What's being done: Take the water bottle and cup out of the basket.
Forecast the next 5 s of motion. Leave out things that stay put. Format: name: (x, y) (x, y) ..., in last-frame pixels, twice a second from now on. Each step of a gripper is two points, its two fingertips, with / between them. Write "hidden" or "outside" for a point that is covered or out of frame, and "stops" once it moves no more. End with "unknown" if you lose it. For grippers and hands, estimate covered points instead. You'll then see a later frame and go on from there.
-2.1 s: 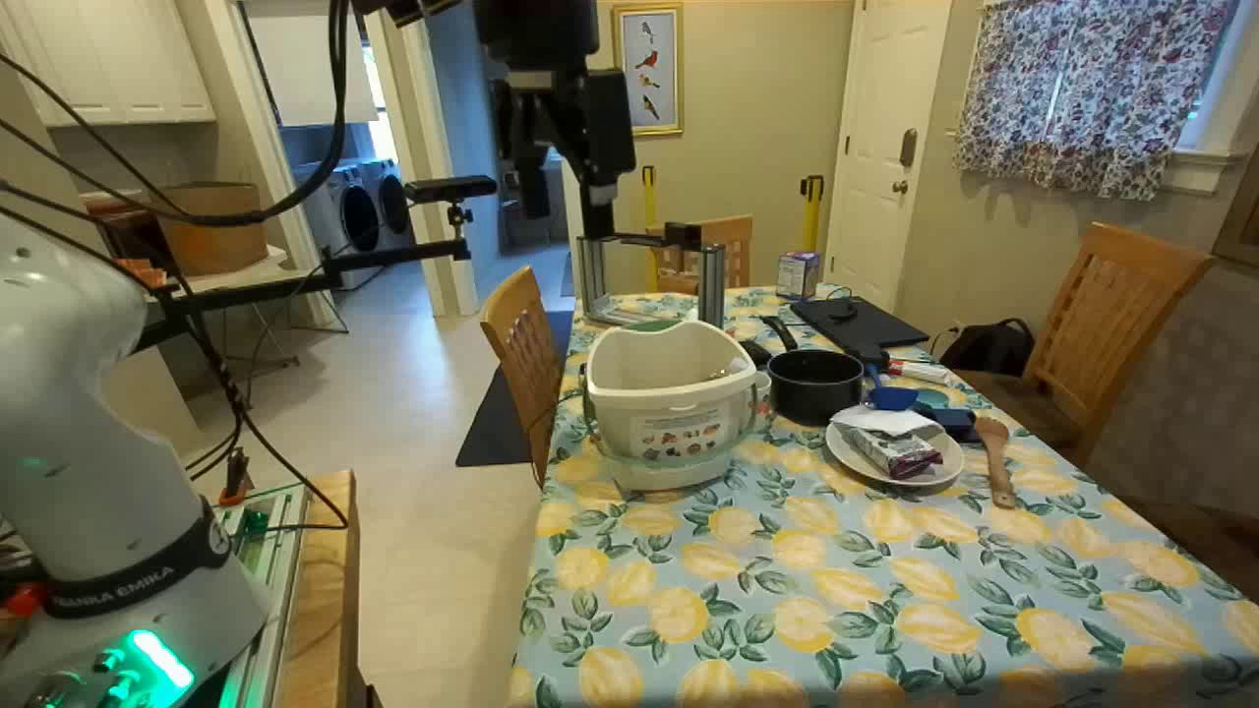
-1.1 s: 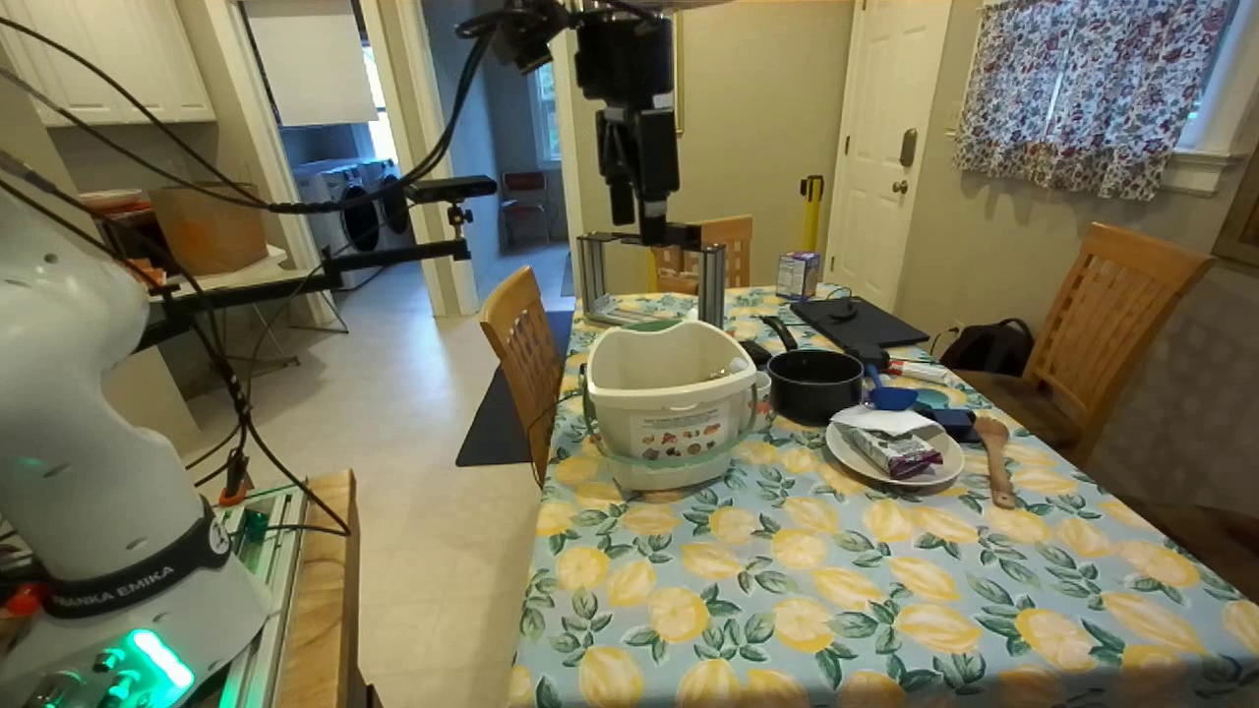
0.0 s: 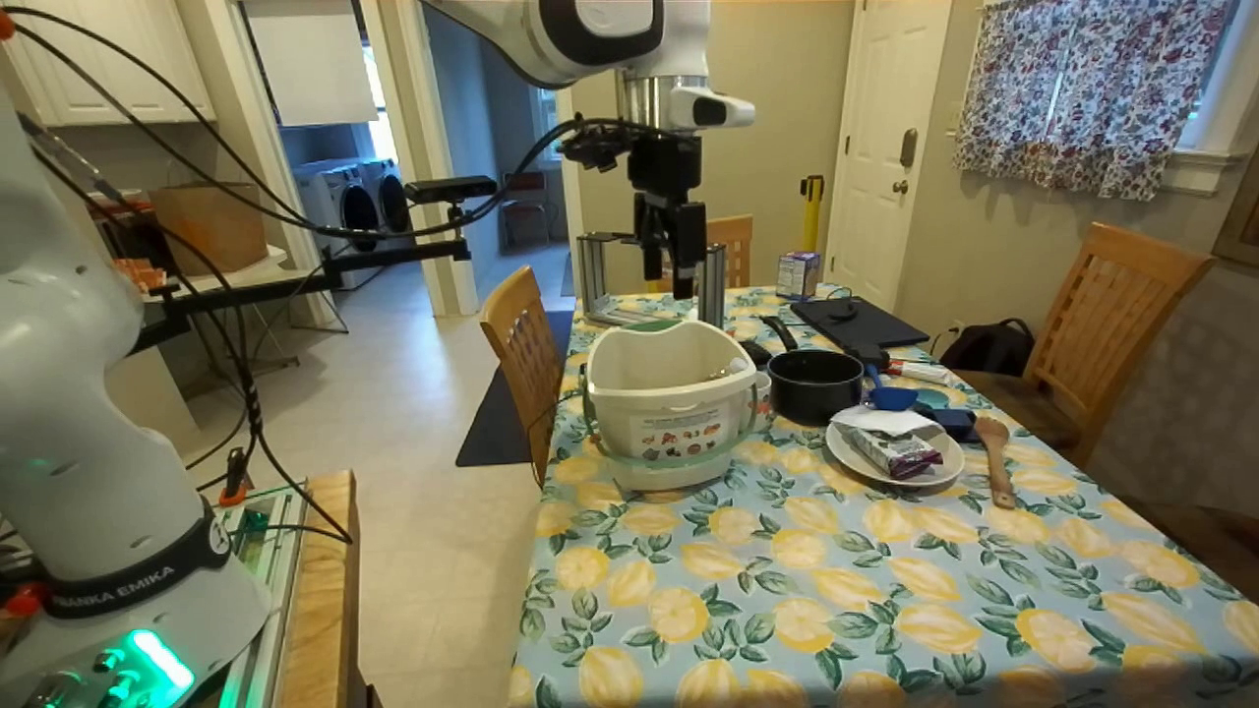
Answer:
gripper: (685, 298)/(657, 281) (688, 300)/(663, 282) (703, 313)/(676, 296) (719, 339)/(687, 325) (723, 350)/(689, 338) (721, 356)/(688, 344) (745, 359)/(717, 347) (743, 367)/(718, 354) (741, 369)/(716, 357) (740, 375)/(724, 368) (734, 383)/(718, 376)

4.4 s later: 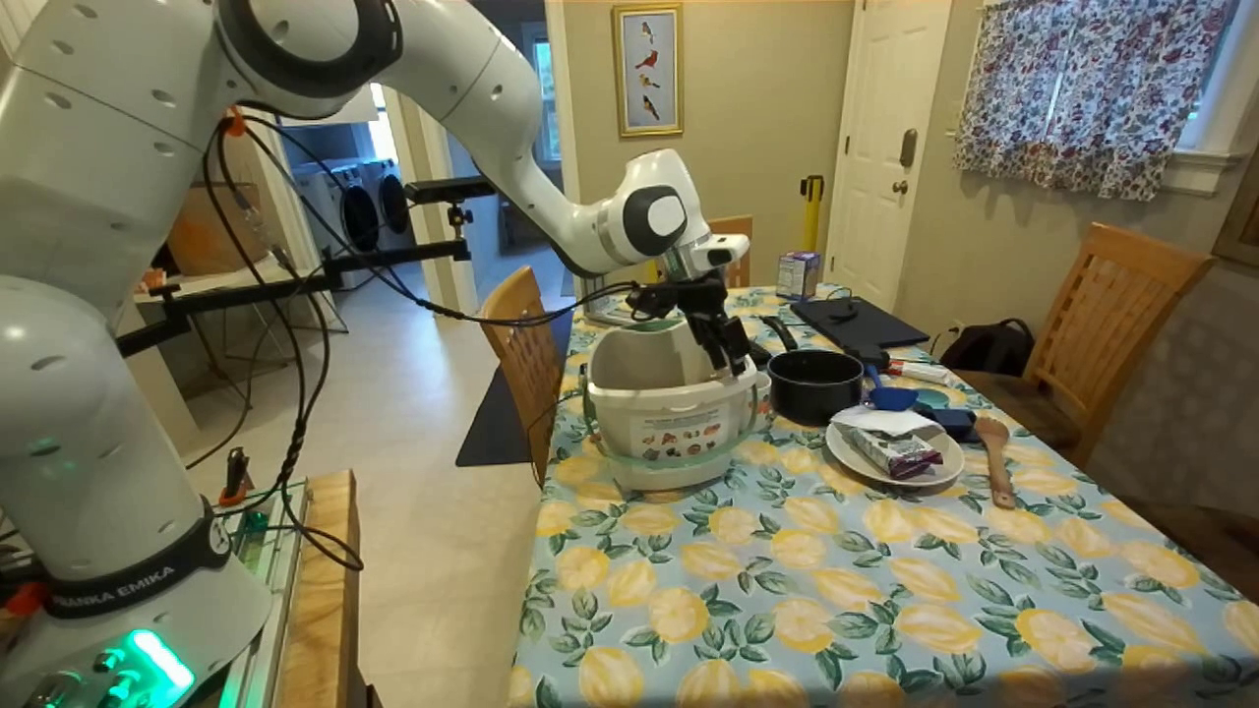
clear plastic water bottle: (704, 401) (708, 403) (712, 405) (716, 407) (723, 398) (722, 405) (722, 407) (722, 407) (723, 407) (727, 407) (732, 383)
white basket with green handle: (671, 405) (675, 407) (680, 409) (685, 411) (690, 413) stops
gripper: (742, 375)/(723, 367) (736, 381)/(717, 373) (732, 382)/(725, 380) (730, 375)/(729, 374) (736, 366)/(726, 362) (749, 361)/(724, 355) (750, 367)/(722, 360) (756, 376)/(727, 367) (756, 386)/(733, 380) (753, 384)/(739, 380) (757, 346)/(747, 343)

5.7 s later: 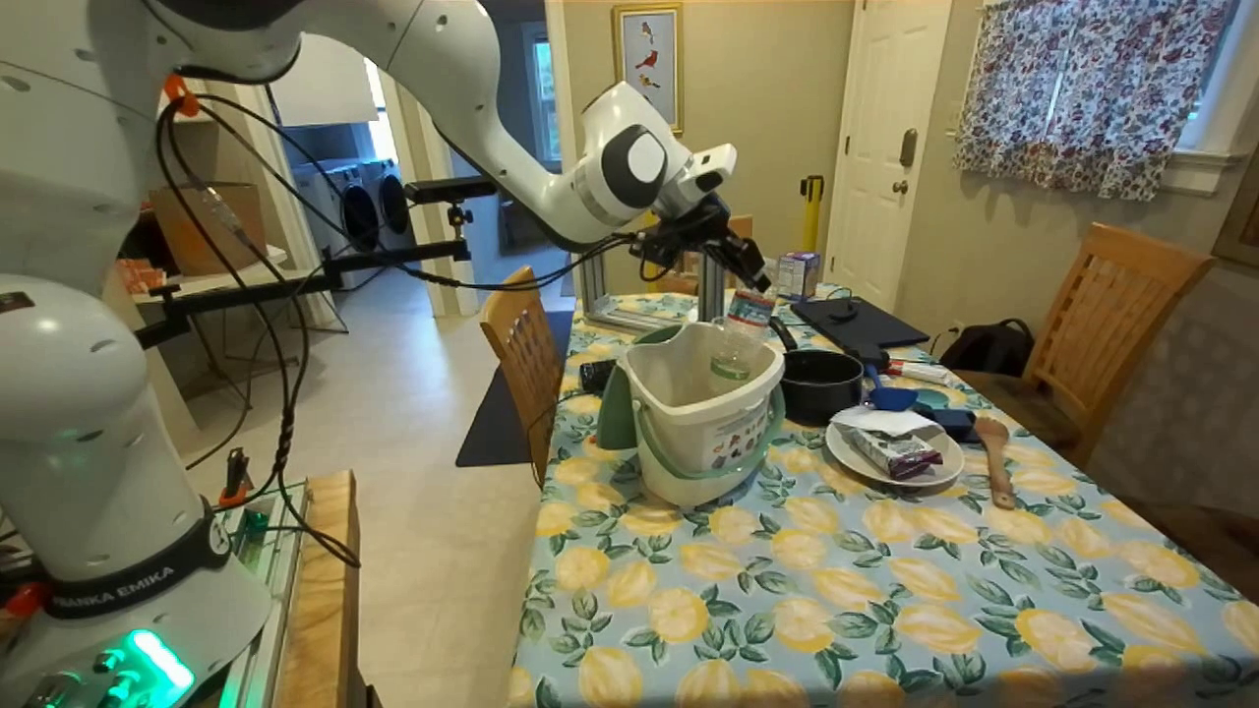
clear plastic water bottle: (742, 326) (748, 298) (774, 283) (783, 302) (777, 352) (773, 401) (778, 442) (792, 467) (807, 484) (822, 494) (838, 504)
gripper: (765, 286)/(756, 284) (765, 261)/(756, 258) (791, 239)/(785, 236) (796, 257)/(793, 251) (789, 321)/(791, 311) (789, 368)/(794, 356) (798, 411)/(802, 399) (815, 435)/(818, 424) (830, 444)/(832, 432) (851, 456)/(853, 446) (865, 463)/(866, 454)

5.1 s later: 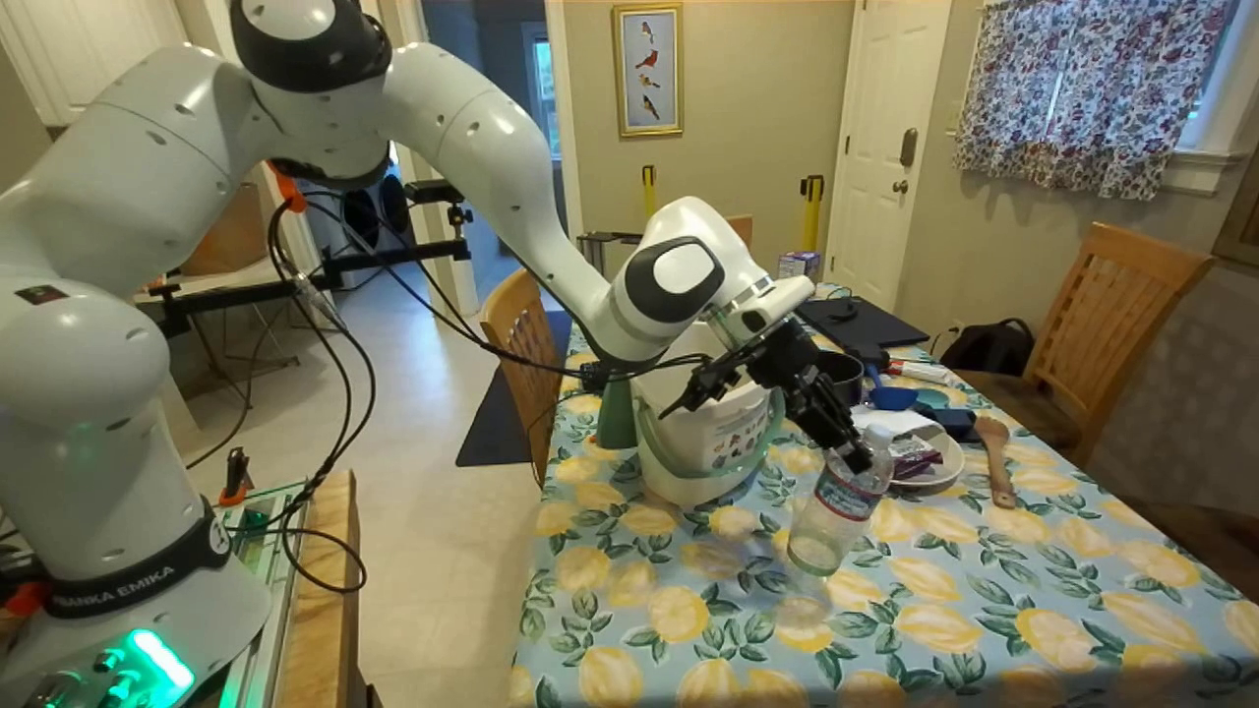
clear plastic water bottle: (840, 505) (839, 508) (848, 511) (874, 520) (890, 517) (880, 520) (872, 522) stops
gripper: (864, 465)/(865, 456) (858, 472)/(860, 462) (868, 472)/(870, 463) (895, 483)/(897, 472) (907, 478)/(909, 468) (898, 480)/(901, 469) (886, 488)/(889, 476) (878, 491)/(886, 465) (872, 488)/(883, 455) (867, 463)/(877, 431) (838, 413)/(847, 383)

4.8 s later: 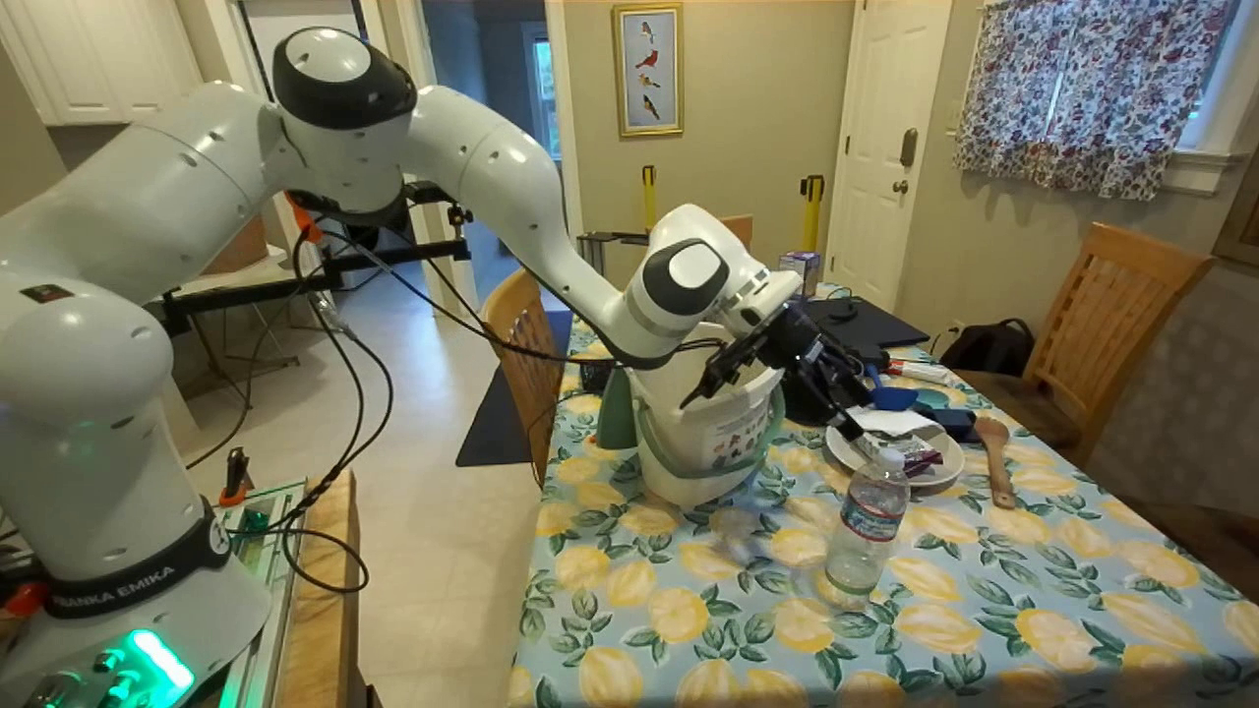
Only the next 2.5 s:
gripper: (858, 432)/(868, 401) (810, 387)/(815, 358) (758, 364)/(760, 333) (711, 371)/(716, 342) (684, 374)/(697, 347) (669, 381)/(691, 353)

